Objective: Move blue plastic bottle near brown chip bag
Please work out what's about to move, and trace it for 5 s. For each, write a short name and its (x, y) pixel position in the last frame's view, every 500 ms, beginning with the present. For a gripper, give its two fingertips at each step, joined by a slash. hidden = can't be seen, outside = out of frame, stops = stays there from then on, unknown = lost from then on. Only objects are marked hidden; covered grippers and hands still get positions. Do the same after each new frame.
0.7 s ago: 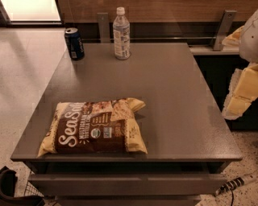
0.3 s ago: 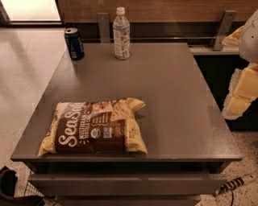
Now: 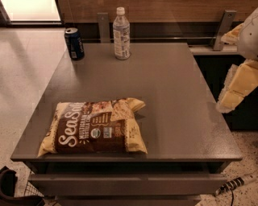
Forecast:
robot gripper: (221, 109)/(222, 39) (200, 97)/(215, 42) (184, 81)/(207, 35) (172, 64)/(200, 23) (159, 47)/(193, 12) (141, 45)/(171, 16) (126, 44)/(155, 19) (114, 41)/(142, 18) (110, 37)/(135, 18) (110, 33)/(126, 21) (110, 31)/(121, 23)

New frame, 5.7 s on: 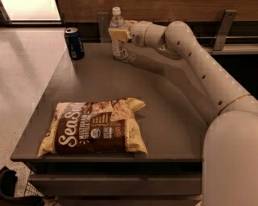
clear plastic water bottle: (119, 35) (128, 29) (142, 30) (160, 34) (178, 39) (179, 61) (180, 83) (181, 98) (181, 98) (180, 98) (178, 98)
robot gripper: (110, 31)/(119, 23) (118, 24)/(127, 16) (132, 24)/(142, 15) (149, 28)/(160, 18) (166, 31)/(179, 21) (168, 56)/(180, 44) (169, 81)/(182, 67) (170, 98)/(183, 83) (170, 99)/(183, 84) (168, 100)/(184, 84) (164, 103)/(185, 82)

